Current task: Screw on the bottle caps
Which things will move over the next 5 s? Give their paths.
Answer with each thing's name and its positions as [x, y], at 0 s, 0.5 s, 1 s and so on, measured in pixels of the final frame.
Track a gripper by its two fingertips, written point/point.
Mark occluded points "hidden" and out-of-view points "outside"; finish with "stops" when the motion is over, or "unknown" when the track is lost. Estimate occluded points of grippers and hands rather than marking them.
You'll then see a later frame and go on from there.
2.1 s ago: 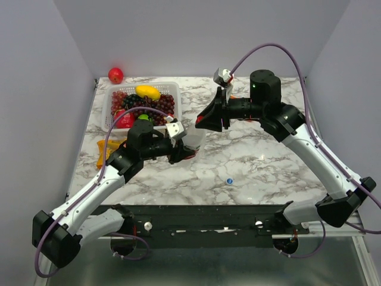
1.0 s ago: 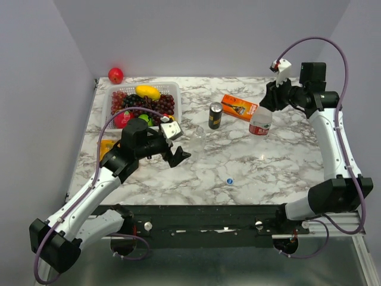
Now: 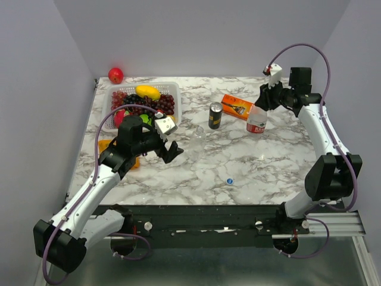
clear unlabelled bottle: [198, 143] [198, 143] [198, 143] [198, 143] [198, 143] [198, 143] [196, 144] [194, 148] [196, 151] [197, 151] [198, 144]
robot's left gripper: [173, 132]/[184, 150] [172, 133]/[183, 150] [172, 133]/[183, 150] [171, 135]/[182, 152] [165, 136]/[177, 152] [163, 138]/[175, 154] [177, 143]/[186, 160] [187, 145]/[195, 162] [197, 150]/[200, 168] [197, 153]/[201, 171] [203, 149]/[205, 161]
robot's right gripper: [257, 104]/[262, 100] [257, 107]/[265, 102] [257, 106]/[267, 100] [245, 98]/[256, 89] [205, 133]/[209, 118] [195, 137]/[198, 127] [195, 133]/[196, 128] [193, 135]/[193, 130] [192, 136]/[192, 131] [191, 137]/[190, 133] [192, 130]/[192, 125]

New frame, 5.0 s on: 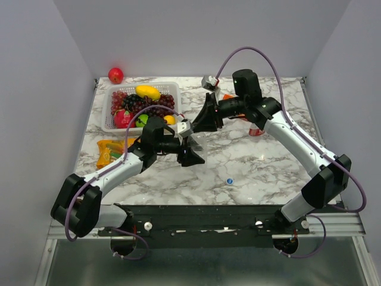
clear unlabelled bottle: [198, 144] [192, 148] [188, 151] [188, 150] [189, 143] [189, 140] [192, 135] [192, 132] [191, 132] [187, 133] [181, 131]
robot's left gripper: [203, 149]/[205, 161] [194, 149]/[196, 162] [189, 151]/[192, 164] [189, 151]/[192, 164] [191, 145]/[196, 158] [191, 141]/[197, 156] [191, 136]/[199, 151] [194, 139]/[200, 151] [194, 141]/[198, 149] [190, 143]/[193, 152] [180, 142]/[184, 149]
robot's right gripper: [192, 130]/[192, 125] [222, 142]/[224, 125] [202, 131]/[204, 114] [189, 140]/[187, 123] [190, 141]/[187, 125] [186, 130]/[185, 125] [193, 119]/[193, 115] [192, 118]/[192, 114] [211, 128]/[214, 113] [231, 181]/[227, 167] [232, 186]/[226, 174]

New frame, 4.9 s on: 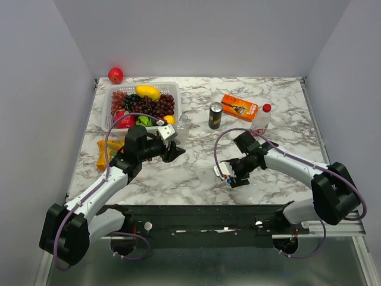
clear unlabelled bottle: [182, 131] [177, 129] [179, 139] [198, 164] [199, 163] [199, 164] [199, 164] [197, 161] [194, 158] [193, 157] [192, 155]
blue bottle cap: [230, 181] [230, 181] hidden [215, 142] [210, 154] [208, 156] [207, 157] [205, 152] hidden hidden hidden
robot's left gripper: [181, 142]/[186, 150] [177, 141]/[182, 148] [181, 150]/[185, 157] [199, 168]/[200, 177] [201, 166]/[202, 175] [200, 167]/[200, 176] [199, 167]/[200, 176] [198, 165]/[200, 174] [191, 164]/[194, 172] stops
robot's right gripper: [233, 186]/[226, 173] [230, 186]/[225, 177] [229, 179]/[227, 173] [213, 148]/[211, 141] [209, 159]/[206, 152] [208, 161]/[204, 154] [208, 162]/[204, 156] [205, 157]/[203, 151] [200, 151]/[201, 145] [195, 146]/[199, 143] [192, 145]/[201, 140]

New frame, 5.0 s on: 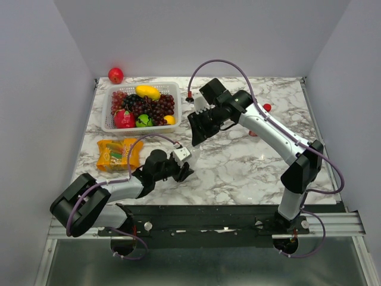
clear unlabelled bottle: [192, 155] [192, 152] [197, 152] [196, 150] [196, 147] [195, 142] [196, 140] [196, 138] [193, 137] [196, 146] [198, 152]
blue bottle cap: hidden hidden [202, 139] [201, 136] [199, 133] [199, 129] [201, 127] [199, 123] [197, 123] [205, 137] hidden
robot's left gripper: [190, 163]/[194, 170] [195, 156]/[200, 163] [200, 160]/[203, 168] [200, 158]/[203, 166] [197, 154]/[201, 161] [197, 154]/[200, 162] [199, 152]/[202, 160] [199, 152]/[203, 159] [196, 147]/[199, 154] [195, 156]/[196, 164] [194, 162]/[195, 171]
robot's right gripper: [193, 145]/[200, 140] [195, 148]/[204, 133] [202, 146]/[201, 125] [203, 161]/[194, 139] [211, 159]/[205, 137] [203, 131]/[204, 108] [198, 149]/[193, 126] [203, 149]/[200, 125] [221, 160]/[222, 140] [217, 146]/[211, 125] [215, 157]/[206, 143]

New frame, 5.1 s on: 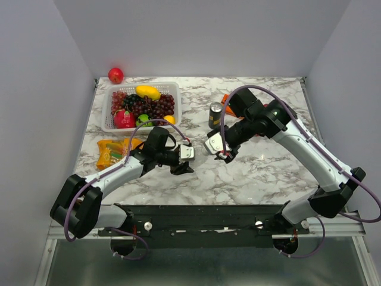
clear unlabelled bottle: [198, 153] [199, 155] [198, 154] [193, 148] [193, 146] [195, 145] [217, 140] [228, 137] [233, 135] stops
robot's left gripper: [194, 162]/[195, 171] [195, 162]/[195, 171] [195, 163]/[195, 172] [189, 150]/[193, 158] [189, 148]/[193, 156] [187, 148]/[192, 155] [187, 146]/[197, 164] [189, 149]/[198, 167] stops
robot's right gripper: [215, 158]/[206, 145] [213, 159]/[205, 148] [210, 155]/[206, 149] [204, 146]/[202, 139] [202, 143]/[201, 136] [200, 142]/[200, 135] [220, 135]/[220, 129] [239, 132]/[239, 126] [237, 129]/[238, 123] [236, 125]/[237, 118] [235, 126]/[237, 118]

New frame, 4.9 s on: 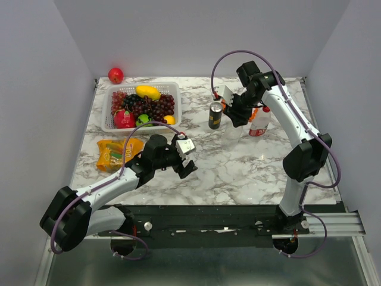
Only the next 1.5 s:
robot's left gripper: [189, 150]/[198, 167] [190, 150]/[198, 168] [190, 146]/[200, 163] [140, 80]/[162, 84]
robot's right gripper: [235, 126]/[237, 118] [233, 128]/[236, 115] [228, 120]/[233, 102] [242, 91]/[262, 76]

